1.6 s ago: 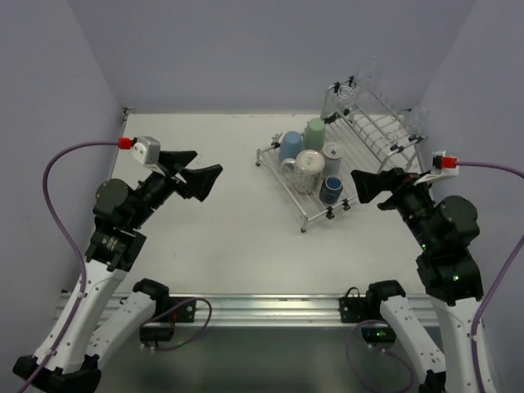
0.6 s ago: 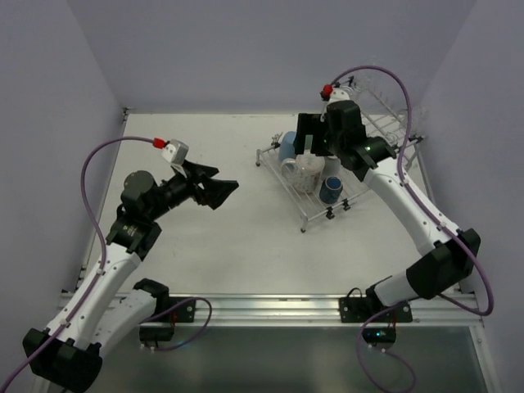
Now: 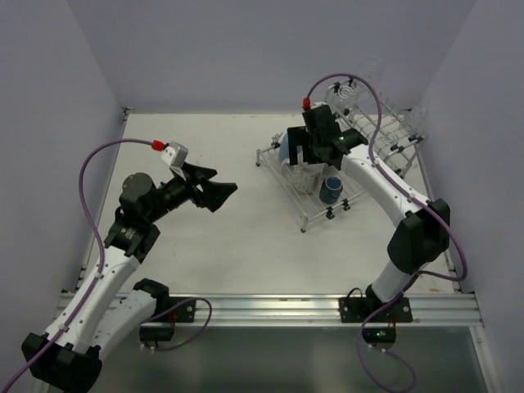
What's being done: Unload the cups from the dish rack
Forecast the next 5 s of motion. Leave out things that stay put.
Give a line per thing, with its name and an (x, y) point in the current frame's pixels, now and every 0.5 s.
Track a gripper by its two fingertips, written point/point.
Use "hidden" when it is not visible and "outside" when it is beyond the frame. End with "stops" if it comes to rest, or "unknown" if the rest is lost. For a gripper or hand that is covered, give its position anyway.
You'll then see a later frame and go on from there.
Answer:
white floral mug with orange interior: (306, 171) (306, 171) (306, 171) (306, 171) (303, 173) (301, 177) (301, 174) (299, 172) (297, 174) (294, 179) (291, 185)
robot's left gripper: (217, 171)/(236, 185) (217, 172)/(236, 185) (218, 172)/(237, 185) (218, 173)/(237, 186) (232, 182)/(247, 191) (265, 176)/(276, 183) (280, 153)/(289, 162) (288, 162)/(289, 163) (282, 152)/(285, 155) (285, 141)/(287, 144) (284, 166)/(286, 170)
robot's right gripper: (295, 159)/(324, 155) (297, 159)/(327, 155) (295, 160)/(324, 156) (296, 161)/(325, 158) (302, 158)/(328, 159) (306, 165)/(328, 170) (307, 160)/(327, 167) (311, 153)/(329, 161) (307, 153)/(323, 156) (310, 147)/(324, 130) (302, 153)/(310, 136)

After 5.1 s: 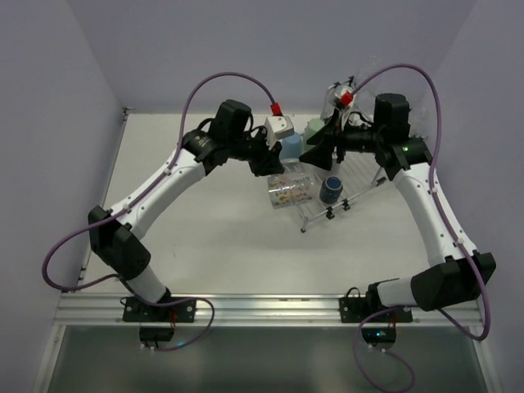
white floral mug with orange interior: (291, 188) (291, 191) (287, 188) (282, 183) (280, 181) (281, 182) (251, 149) (215, 142) (183, 147) (165, 147) (164, 147)
robot's left gripper: (282, 166)/(284, 170) (283, 167)/(284, 171) (279, 162)/(283, 170) (237, 146)/(254, 159) (255, 169)/(262, 177) (270, 187)/(271, 187) (254, 157)/(255, 157) (225, 132)/(226, 133) (183, 144)/(184, 144) (170, 142)/(177, 141) (160, 135)/(185, 132)
robot's right gripper: (300, 158)/(307, 142) (286, 169)/(288, 162) (284, 169)/(286, 165) (283, 169)/(285, 166) (285, 163)/(287, 160) (285, 162)/(285, 159) (288, 158)/(296, 144) (302, 151)/(321, 145) (305, 155)/(326, 150) (302, 157)/(324, 154) (295, 155)/(320, 152)

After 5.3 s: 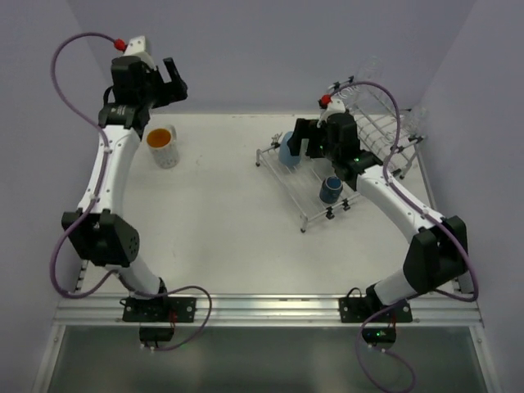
light blue tumbler: (290, 149) (290, 149) (290, 149) (296, 153) (288, 150) (281, 152) (281, 153) (280, 152) (278, 142) hidden (213, 148)
robot's left gripper: (159, 94)/(187, 87) (229, 172)/(249, 171) (239, 190)/(256, 190) (243, 185)/(258, 186) (258, 163)/(267, 166) (262, 148)/(269, 153) (260, 151)/(270, 157) (271, 160)/(275, 162) (277, 154)/(278, 154) (249, 84)/(250, 84) (219, 160)/(219, 160)
robot's right gripper: (289, 142)/(315, 141) (280, 134)/(306, 134) (279, 141)/(302, 142) (288, 142)/(306, 142) (295, 134)/(307, 136) (287, 141)/(294, 144) (292, 138)/(300, 140) (291, 135)/(296, 139) (293, 137)/(298, 142) (299, 142)/(315, 145) (302, 146)/(322, 148)

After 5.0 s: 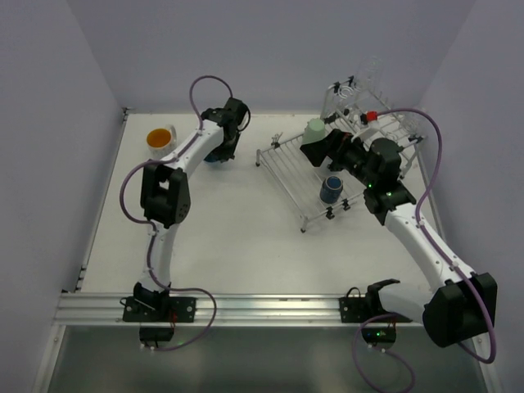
light blue tumbler: (214, 148) (196, 147) (198, 150) stops
dark blue mug: (331, 190) (331, 190) (331, 190) (331, 190) (331, 190) (331, 190) (331, 190) (327, 186) (305, 166) (288, 168) (282, 168)
robot's left gripper: (220, 160)/(221, 161) (204, 157)/(205, 158) (205, 158)/(208, 158) (197, 150)/(214, 153) (193, 130)/(220, 134) (218, 117)/(246, 121) (242, 179)/(262, 185) (247, 176)/(266, 184) (261, 175)/(273, 182) (275, 174)/(279, 178) (276, 174)/(276, 174)
robot's right gripper: (302, 146)/(322, 148) (301, 147)/(321, 148) (300, 147)/(320, 150) (300, 148)/(319, 150) (308, 147)/(331, 151) (319, 170)/(347, 175) (316, 185)/(342, 188) (319, 181)/(339, 184) (302, 161)/(317, 162) (286, 165)/(292, 166) (283, 165)/(287, 167)

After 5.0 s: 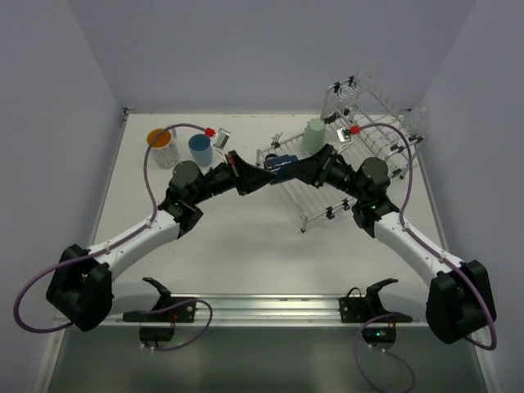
dark blue mug: (282, 168) (208, 159) (183, 200) (177, 195) (176, 194) (176, 194) (176, 194) (176, 194) hidden hidden hidden
pale grey mug: (331, 159) (331, 159) (331, 159) (331, 159) (331, 159) (331, 159) (331, 159) (331, 159) (325, 157) (310, 152) (289, 161)
robot's left gripper: (275, 173)/(275, 173) (212, 163)/(212, 163) (192, 201)/(192, 201) (183, 193)/(190, 193) (170, 183)/(195, 183) (177, 139)/(208, 140) (216, 174)/(236, 182) (221, 171)/(240, 180) (223, 175)/(241, 184) (245, 169)/(256, 175) (270, 168)/(276, 173)
robot's right gripper: (282, 166)/(287, 168) (290, 143)/(307, 141) (300, 148)/(324, 146) (301, 149)/(325, 147) (306, 149)/(332, 149) (316, 153)/(344, 157) (318, 140)/(346, 145) (320, 144)/(347, 150) (321, 150)/(340, 153) (318, 143)/(338, 148) (294, 146)/(304, 148)

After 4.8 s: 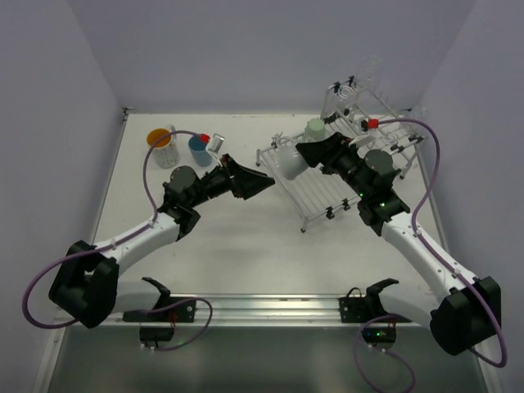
pale grey mug: (292, 160) (286, 161) (280, 157) (232, 178) (209, 188) stops
robot's left gripper: (267, 175)/(273, 179) (277, 162)/(278, 163) (275, 162)/(275, 162) (226, 173)/(226, 173) (214, 190)/(214, 190) (214, 185)/(217, 187) (203, 177)/(224, 188) (194, 132)/(227, 138) (198, 153)/(227, 164) (206, 162)/(233, 175) (207, 160)/(234, 173)
robot's right gripper: (298, 144)/(311, 147) (293, 146)/(301, 150) (289, 149)/(301, 153) (303, 142)/(321, 143) (301, 147)/(321, 148) (301, 145)/(321, 146) (302, 144)/(323, 146) (307, 135)/(335, 138) (303, 119)/(332, 122) (301, 122)/(328, 124) (311, 124)/(327, 126)

